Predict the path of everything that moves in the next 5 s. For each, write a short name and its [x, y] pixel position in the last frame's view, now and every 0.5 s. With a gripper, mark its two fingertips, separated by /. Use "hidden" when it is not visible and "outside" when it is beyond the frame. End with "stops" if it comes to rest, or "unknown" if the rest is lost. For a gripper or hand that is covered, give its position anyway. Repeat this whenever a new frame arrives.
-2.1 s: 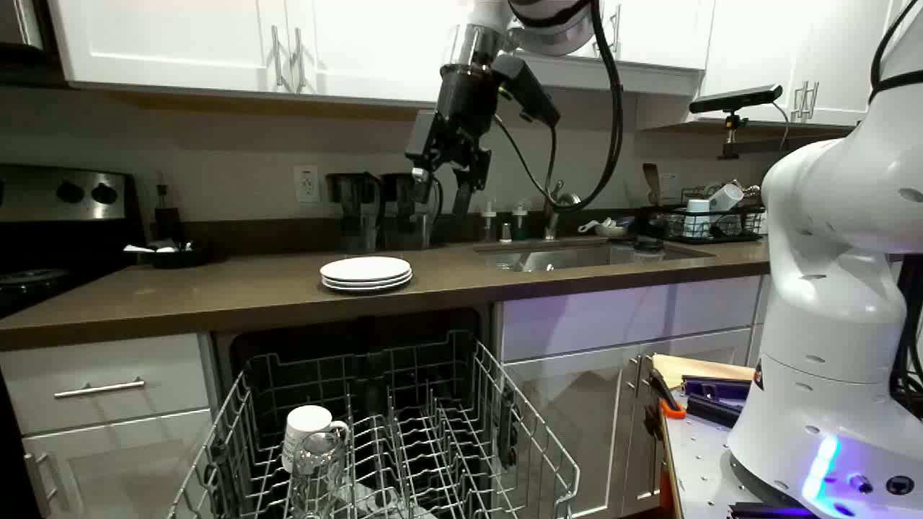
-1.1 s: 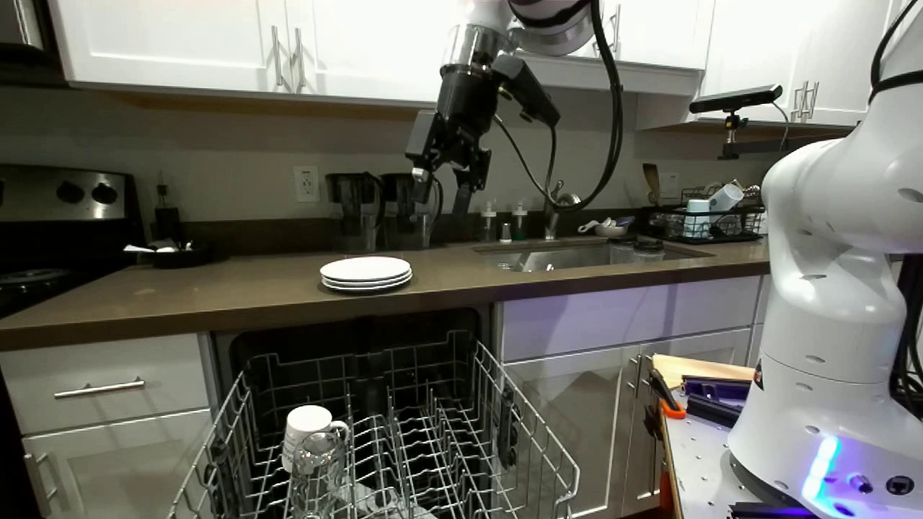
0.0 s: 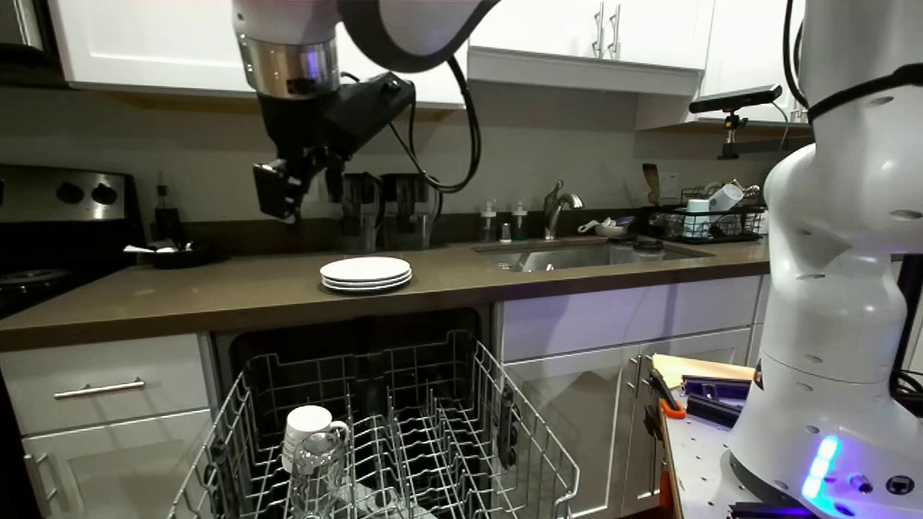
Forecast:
gripper: [335, 194]/[297, 230] [324, 216]/[297, 261] [344, 220]/[321, 261] [370, 223]/[349, 260] [370, 237]/[348, 274] [369, 238]/[348, 275] [360, 226]/[341, 262] [368, 219]/[350, 254] [375, 230]/[361, 265] [372, 232]/[360, 268] [362, 236]/[349, 272]

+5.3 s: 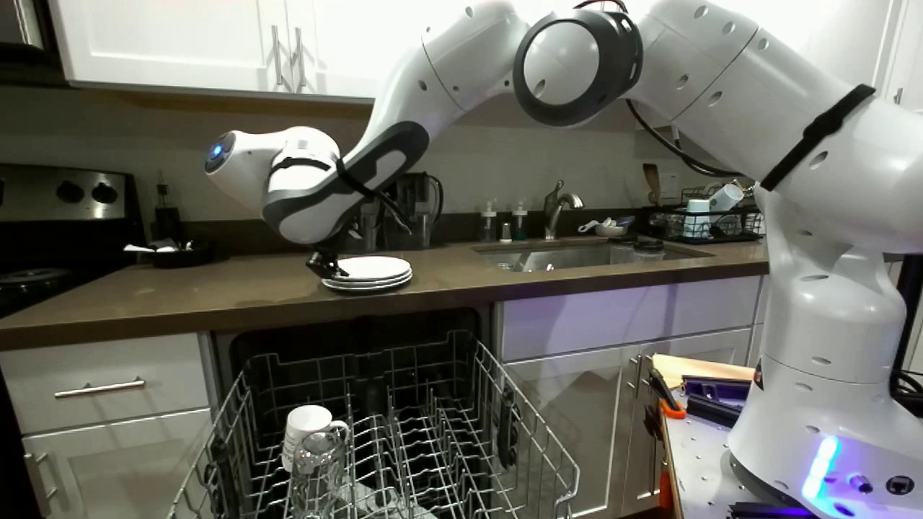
gripper: [359, 238]/[346, 273] [359, 240]/[345, 274] [358, 240]/[345, 275] [355, 244]/[341, 279] [354, 244]/[340, 278] [349, 237]/[334, 272] [343, 239]/[327, 275] [347, 247]/[332, 283] [347, 258]/[338, 282] [346, 272]/[344, 277] [349, 271]/[346, 282]

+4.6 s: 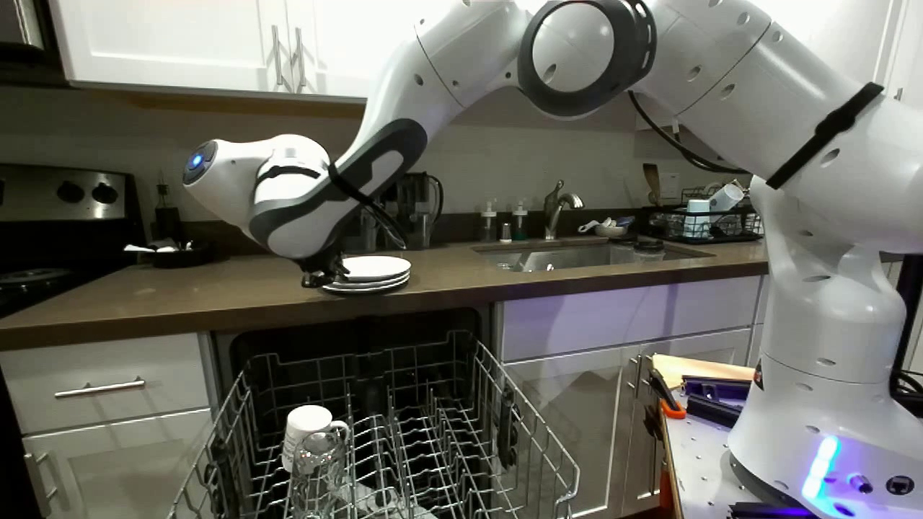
gripper: [346, 273]/[344, 277] [351, 269]/[346, 282] [352, 277]/[351, 279] [351, 275]/[350, 278] [342, 274]/[340, 276] [336, 278]/[335, 280] [336, 273]/[330, 287] [331, 269]/[321, 294] [334, 275]/[330, 285] [334, 270]/[326, 289] [329, 273]/[328, 275]

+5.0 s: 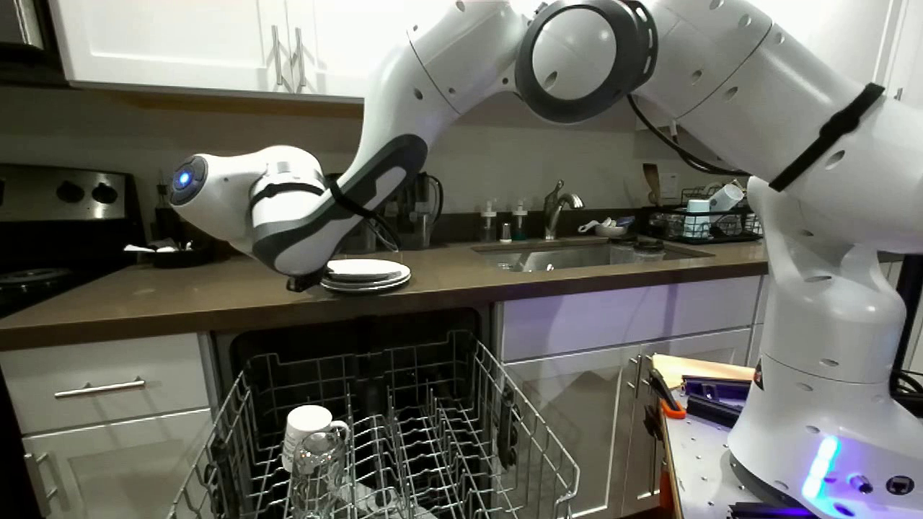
white plate: [358, 268] [362, 268] [366, 268] [367, 268] [369, 265] [375, 254] [381, 255] [379, 258] [374, 266] [386, 276] [419, 283]
gripper: [329, 273]/[328, 275] [330, 272]/[329, 275] [335, 267]/[334, 270] [333, 268]/[332, 270] [335, 265]/[334, 268] [339, 258]/[338, 261] [344, 261]/[343, 264] [342, 260]/[341, 263] [338, 272]/[338, 275] [348, 283]/[347, 286] [380, 290]/[379, 293]

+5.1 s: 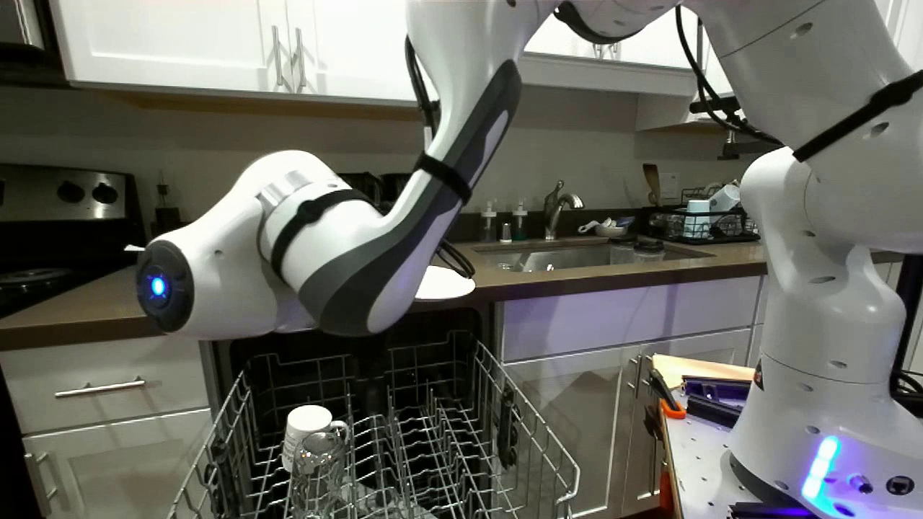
white plate: [424, 284] [455, 299] [438, 327] [447, 348] [446, 332] [448, 340] [461, 373] [469, 413] [473, 437] [467, 455] [453, 480]
gripper: [387, 290]/[386, 294] [424, 298]/[423, 302] [420, 318]/[420, 322] [428, 334]/[428, 337] [427, 315]/[426, 318] [429, 322]/[429, 325] [443, 357]/[443, 360] [456, 393]/[456, 396] [459, 410]/[460, 413] [459, 421]/[460, 424] [447, 438]/[447, 441]

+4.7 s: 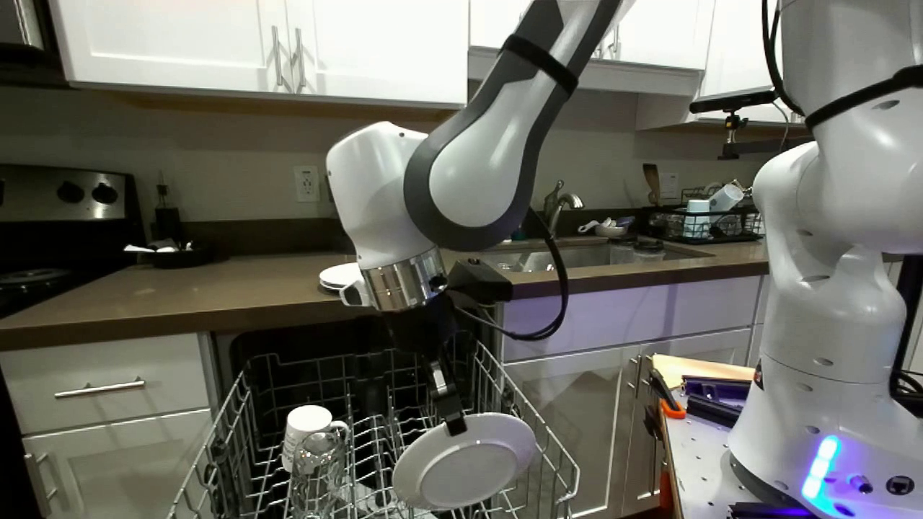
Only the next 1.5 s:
white plate: [463, 461] [448, 490] [442, 506] [443, 509]
gripper: [458, 427]/[459, 430] [440, 441]/[441, 445] [429, 439]/[430, 442] [432, 430]/[434, 442]

